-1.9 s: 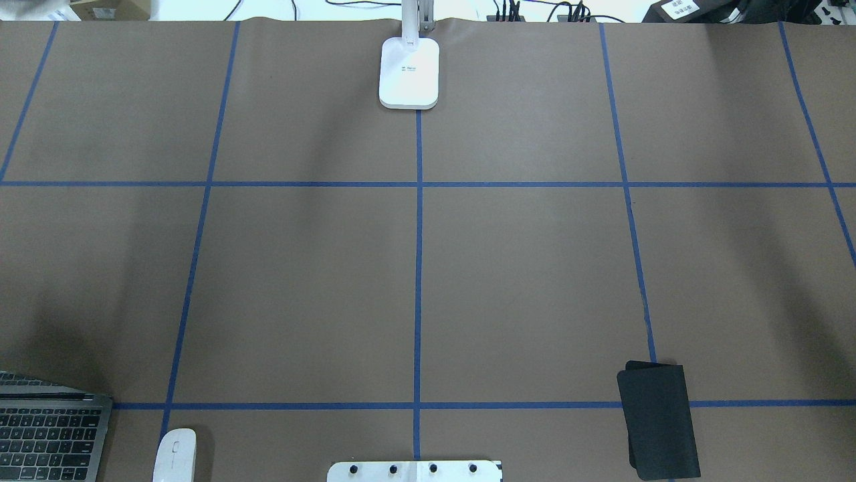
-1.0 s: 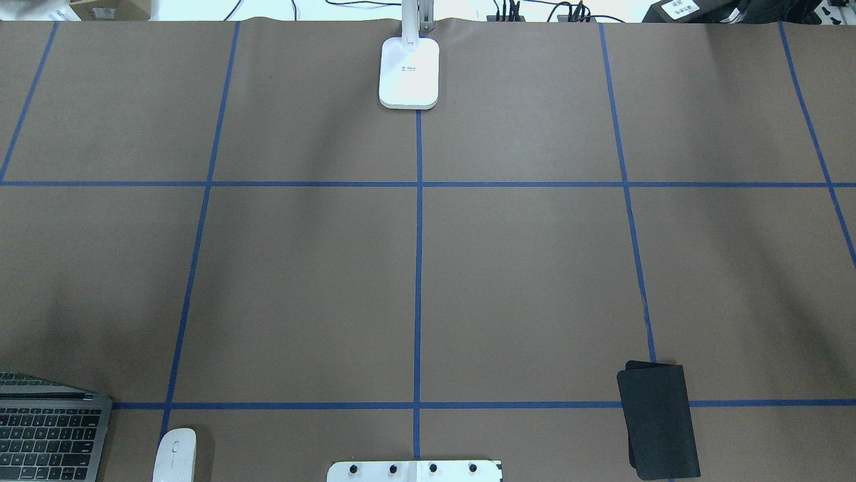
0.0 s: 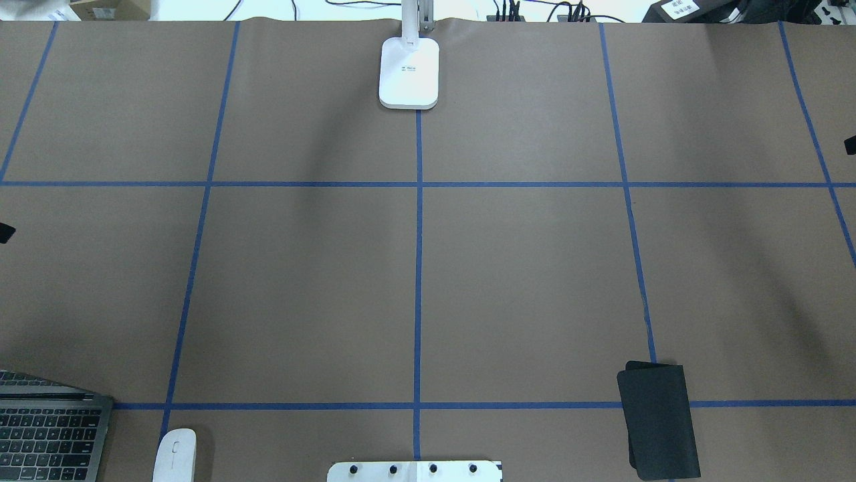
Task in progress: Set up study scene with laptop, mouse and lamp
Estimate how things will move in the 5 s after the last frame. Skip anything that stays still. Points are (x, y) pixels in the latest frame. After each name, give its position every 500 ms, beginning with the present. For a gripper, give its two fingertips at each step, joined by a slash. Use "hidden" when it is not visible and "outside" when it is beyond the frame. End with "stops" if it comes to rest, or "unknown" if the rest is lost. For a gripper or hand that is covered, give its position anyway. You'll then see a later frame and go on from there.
robot's left gripper: outside/(10, 237) (47, 268)/(71, 301) (90, 300)/(104, 351) (96, 311)/(98, 371) (59, 336)/(59, 397) (33, 351)/(33, 411) (24, 362)/(21, 421) (18, 349)/(10, 411) (13, 343)/(1, 406) (14, 331)/outside (18, 330)/outside

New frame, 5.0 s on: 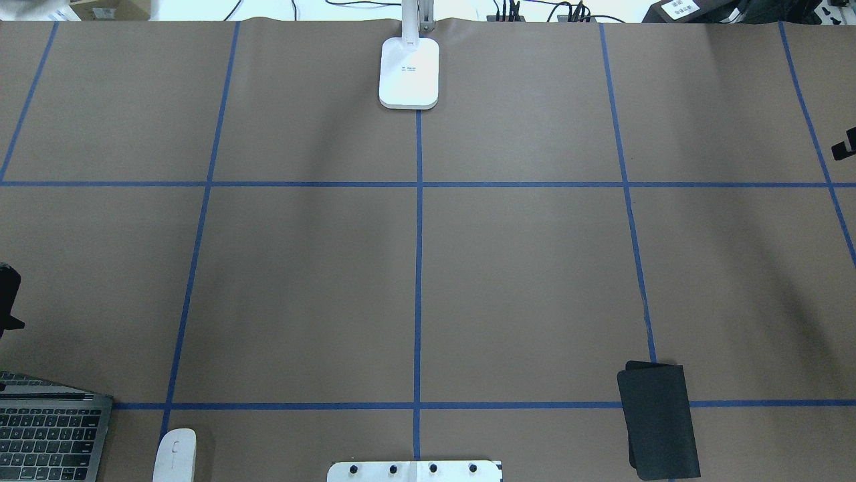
grey open laptop: (19, 439) (19, 439) (19, 438) (19, 436) (24, 430) (32, 420) (35, 414) (35, 390) (68, 334) (113, 278) (157, 230)
robot's left gripper: (17, 330)/outside (17, 337)/outside (13, 356)/(6, 375) (13, 362)/(11, 368) (24, 355)/(23, 359) (34, 346)/(32, 349) (33, 334)/(32, 338) (25, 312)/(24, 316) (60, 257)/(59, 260) (102, 196)/(102, 199) (151, 144)/(150, 148)

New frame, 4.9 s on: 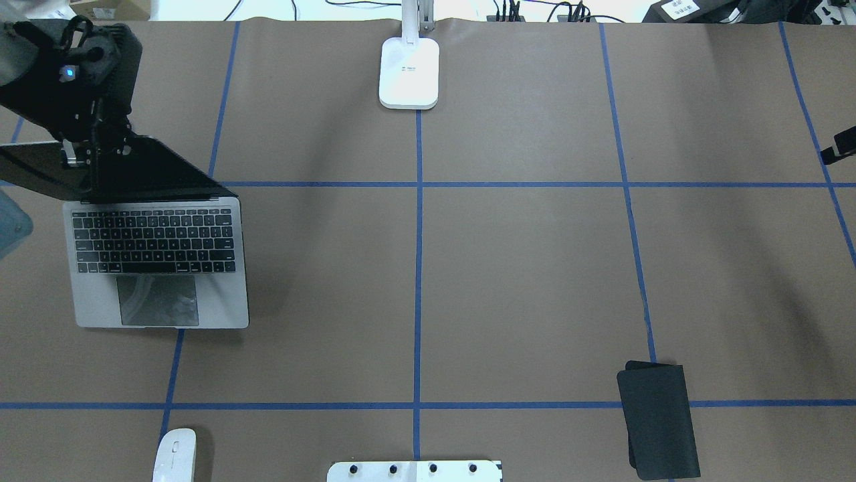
grey open laptop: (150, 236) (186, 208) (233, 209) (271, 219) (282, 215) (283, 207) (284, 199) (288, 193) (295, 189) (302, 191) (307, 195)
robot's left gripper: (142, 154)/(141, 157) (209, 116)/(208, 119) (269, 132)/(269, 135) (300, 138)/(300, 141) (299, 125)/(299, 128) (310, 120)/(310, 123) (316, 118)/(316, 121) (319, 111)/(318, 114) (333, 107)/(333, 110) (336, 108)/(336, 111) (350, 126)/(350, 129)

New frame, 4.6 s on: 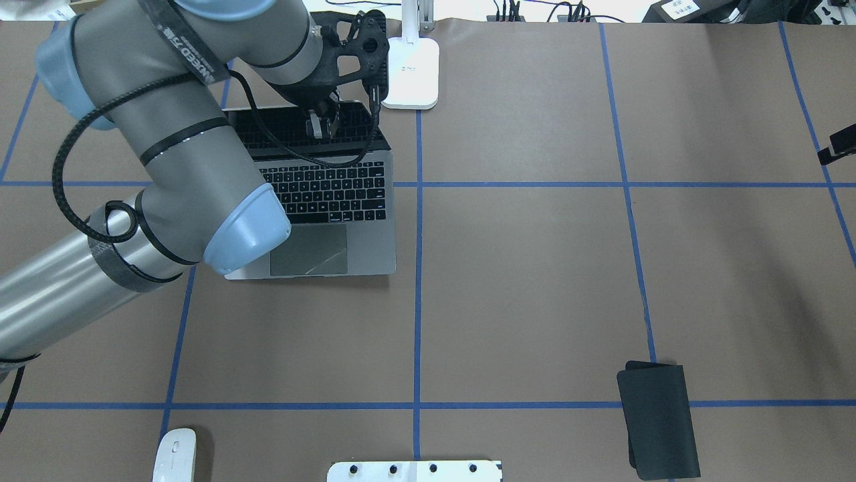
robot's left gripper: (339, 113)/(339, 116) (351, 128)/(351, 131) (352, 127)/(353, 131) (351, 116)/(354, 140) (343, 114)/(346, 145) (301, 124)/(306, 163) (212, 140)/(224, 193) (81, 137)/(105, 187) (25, 148)/(53, 194) outside/(28, 210) outside/(23, 214)
robot's right gripper: (825, 159)/outside (825, 160)/outside (826, 160)/outside (826, 160)/outside (820, 154)/outside (782, 159)/(828, 156) (738, 195)/(779, 192) (692, 258)/(736, 255) (696, 292)/(738, 298) (670, 341)/(711, 344) (664, 373)/(702, 372)

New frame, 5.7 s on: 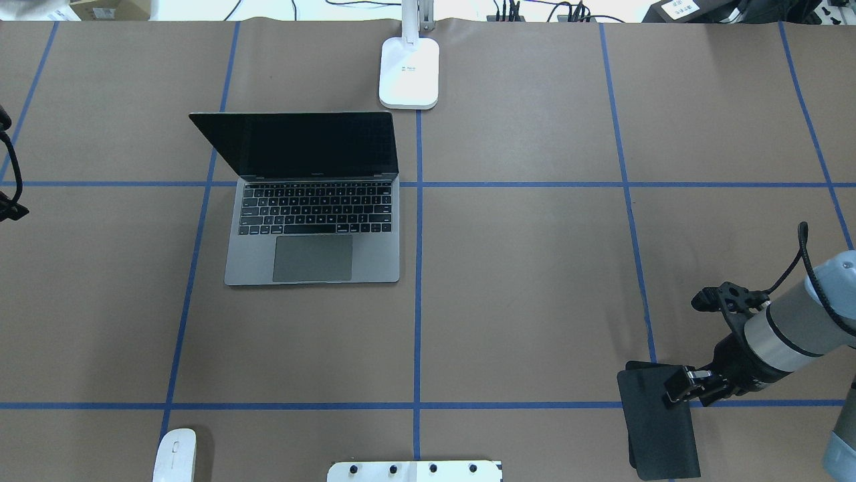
black mouse pad: (658, 420) (658, 420) (658, 420) (658, 420) (658, 421) (659, 421) (659, 422) (659, 410) (659, 394) (658, 377) (627, 295)
robot's right gripper: (665, 402)/(699, 400) (669, 406)/(703, 404) (674, 408)/(691, 407) (675, 409)/(692, 408) (677, 409)/(694, 408) (676, 410)/(693, 410) (678, 414)/(690, 414) (681, 413)/(686, 412) (684, 401)/(685, 401) (677, 369)/(678, 369) (646, 288)/(647, 288)

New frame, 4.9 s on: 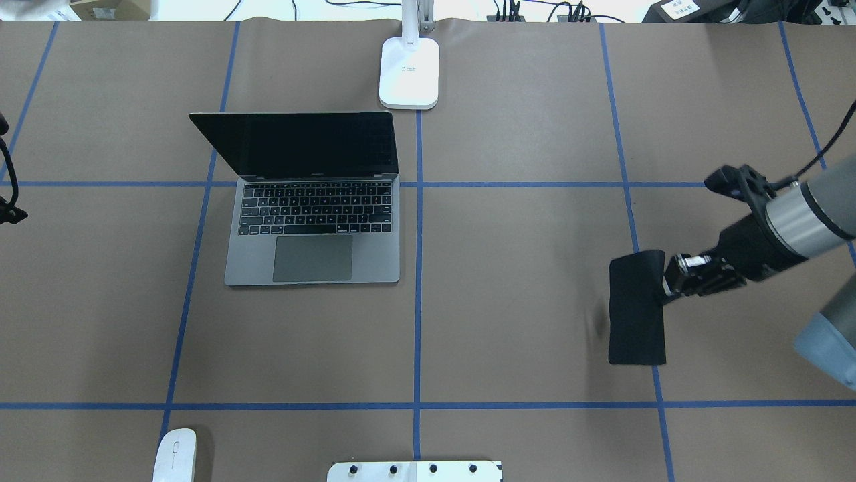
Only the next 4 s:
black mouse pad: (637, 308) (586, 243) (553, 209) (513, 193) (488, 187) (475, 187) (477, 200) (480, 212) (480, 212)
robot's left gripper: outside/(20, 218) outside/(8, 212) outside outside outside outside outside outside outside/(41, 222)
robot's right gripper: (655, 303)/(656, 303) (599, 234)/(600, 234) (563, 196)/(565, 196) (508, 179)/(509, 179) (479, 170)/(480, 170) (477, 172)/(480, 172) (468, 176)/(499, 170) (488, 182)/(541, 169) (530, 175)/(584, 158)

